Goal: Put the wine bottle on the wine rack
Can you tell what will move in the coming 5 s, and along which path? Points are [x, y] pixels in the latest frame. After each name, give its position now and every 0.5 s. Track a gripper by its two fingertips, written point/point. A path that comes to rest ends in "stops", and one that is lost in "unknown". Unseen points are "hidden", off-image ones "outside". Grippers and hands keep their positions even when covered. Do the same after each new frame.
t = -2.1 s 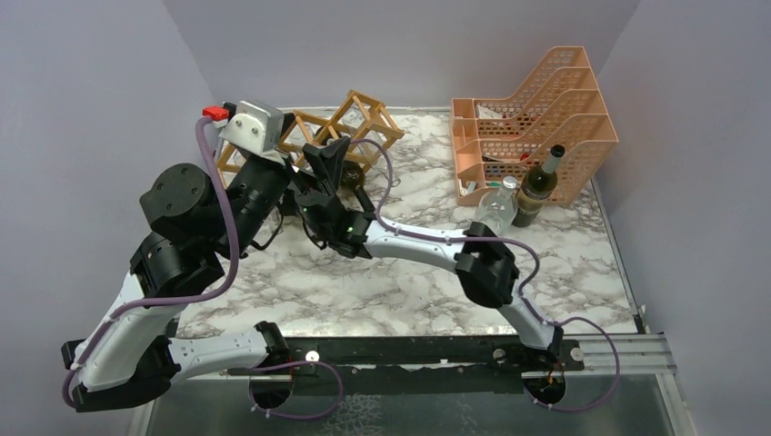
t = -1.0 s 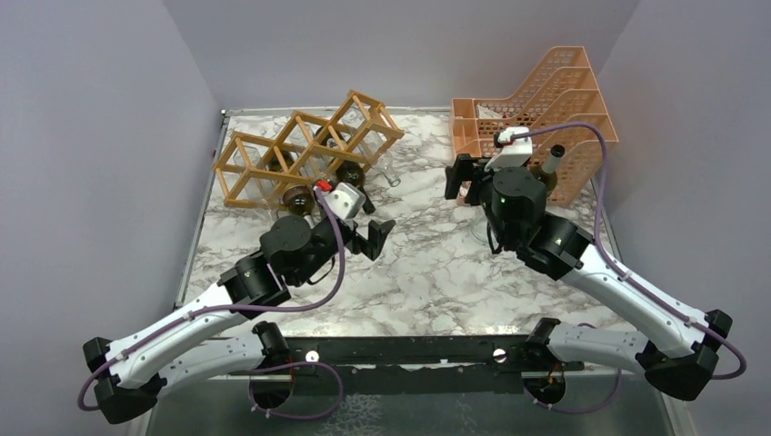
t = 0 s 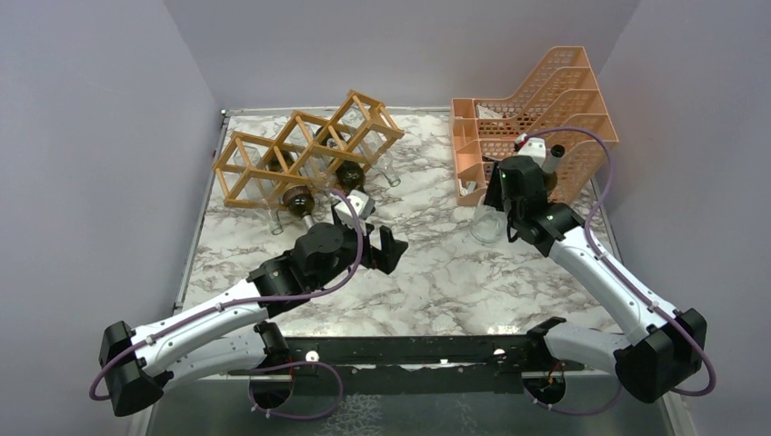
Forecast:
clear glass bottle: [495, 210] [483, 215] [431, 220] [435, 231] [431, 235] [430, 235] [428, 232] [427, 232] [423, 231] stops
robot's left gripper: [375, 227]/[407, 243] [385, 231]/[416, 248] [384, 222]/[414, 229] [386, 227]/[414, 231] [386, 216]/[415, 223] [377, 204]/[408, 212] [371, 200]/[403, 209] [369, 200]/[401, 210] [367, 200]/[399, 211] [363, 200]/[396, 211] [358, 199]/[392, 210]
robot's right gripper: [492, 188]/[512, 191] [485, 195]/[497, 195] [447, 201]/[457, 201] [455, 236]/[464, 235] [457, 269]/[457, 269] [450, 269]/[452, 269] [440, 248]/[470, 243] [436, 257]/[465, 249] [433, 273]/[453, 265] [430, 274]/[445, 268] [432, 272]/[442, 268]

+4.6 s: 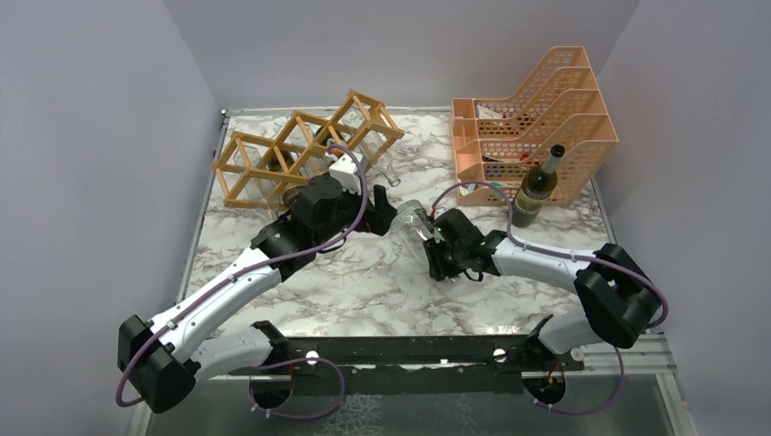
clear glass bottle: [419, 229] [420, 227] [425, 220] [425, 189] [381, 142] [343, 121] [335, 123] stops
robot's left gripper: [362, 200]/[395, 210] [357, 199]/[391, 210] [352, 193]/[387, 203] [330, 155]/[370, 167] [295, 148]/[339, 156] [276, 154]/[321, 161] [276, 161]/[320, 168] [277, 164]/[320, 171] [277, 165]/[321, 172] [278, 166]/[321, 173] [293, 174]/[335, 183]
robot's right gripper: [431, 274]/[443, 269] [433, 271]/[442, 267] [438, 263]/[448, 259] [442, 240]/[452, 237] [386, 186]/[396, 183] [347, 159]/[358, 156] [345, 166]/[355, 162] [342, 159]/[355, 155] [337, 155]/[359, 148] [349, 142]/[377, 132] [444, 128]/[481, 122]

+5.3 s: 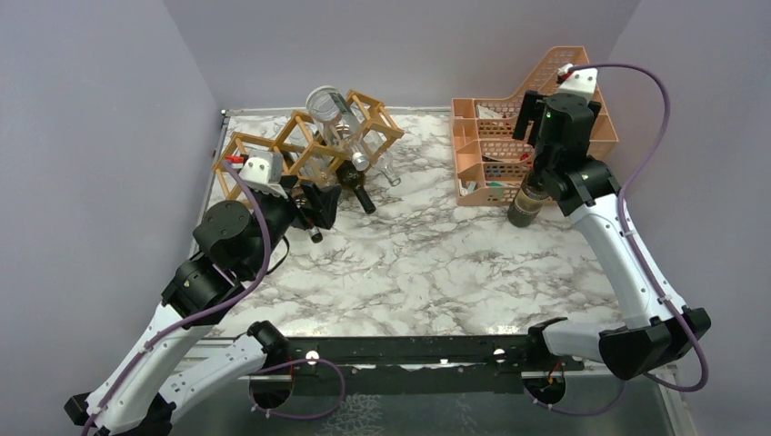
green wine bottle with label: [535, 190] [535, 190] [535, 190] [532, 193] [515, 207] [457, 233] [442, 248] [436, 255] [435, 252] [435, 244] [432, 215]
robot's left gripper: [299, 176]/[341, 185] [309, 180]/[349, 189] [317, 183]/[356, 193] [319, 183]/[358, 193] [350, 189]/[384, 206] [392, 214]/[416, 234] [413, 240]/[433, 264] [419, 250]/[436, 277] [428, 254]/[439, 283] [430, 253]/[438, 280] [420, 208]/[433, 242]
robot's right gripper: [529, 116]/[568, 123] [543, 144]/[573, 152] [545, 157]/[564, 162] [549, 156]/[560, 158] [532, 165]/[542, 166] [479, 195]/[486, 194] [464, 208]/[469, 205] [462, 211]/[464, 207] [465, 208]/[466, 203] [469, 208]/[469, 200] [478, 216]/[479, 190]

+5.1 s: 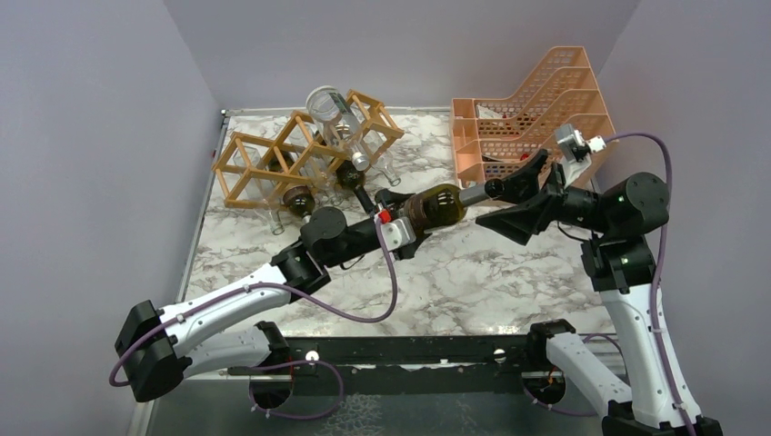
green wine bottle with label: [431, 208] [435, 194] [432, 188] [425, 183] [426, 177] [432, 178] [435, 176] [440, 169] [462, 140] [417, 125] [320, 131]
robot's left gripper: [418, 196]/[432, 231] [410, 163]/[421, 194] [411, 155]/[411, 179] [417, 153]/[408, 172] [423, 146]/[412, 163] [436, 149]/[422, 165] [440, 147]/[425, 163] [441, 140]/[425, 162] [419, 136]/[421, 168] [332, 89]/[385, 117] [268, 100]/[325, 114]
robot's right gripper: [478, 215]/[480, 190] [489, 232]/[493, 198] [488, 210]/[503, 180] [475, 213]/[491, 194] [466, 221]/[480, 206] [460, 225]/[472, 211] [461, 225]/[466, 219] [462, 220]/[467, 214] [468, 195]/[475, 193] [438, 169]/[444, 169] [332, 185]/[340, 183]

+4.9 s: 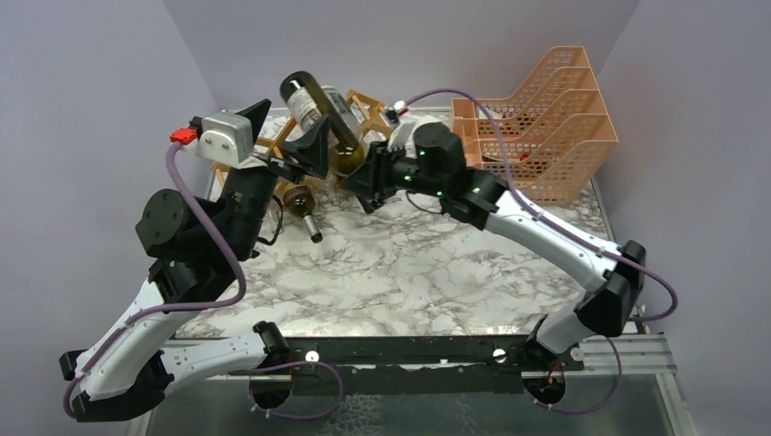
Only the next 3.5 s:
green wine bottle with label: [326, 130] [280, 132] [277, 134] [278, 142] [278, 148] stops
robot's left gripper: [274, 99]/[330, 113] [239, 115]/[295, 123] [233, 126]/[289, 133] [232, 126]/[288, 132] [231, 131]/[287, 136] [230, 141]/[283, 146] [241, 182]/[288, 187] [250, 203]/[294, 208]
robot's right gripper: [343, 182]/[351, 180] [286, 181]/[295, 180] [279, 186]/[288, 187] [277, 189]/[291, 190] [269, 188]/[299, 187] [295, 186]/[327, 182] [398, 209]/[433, 202] [507, 188]/[547, 193]

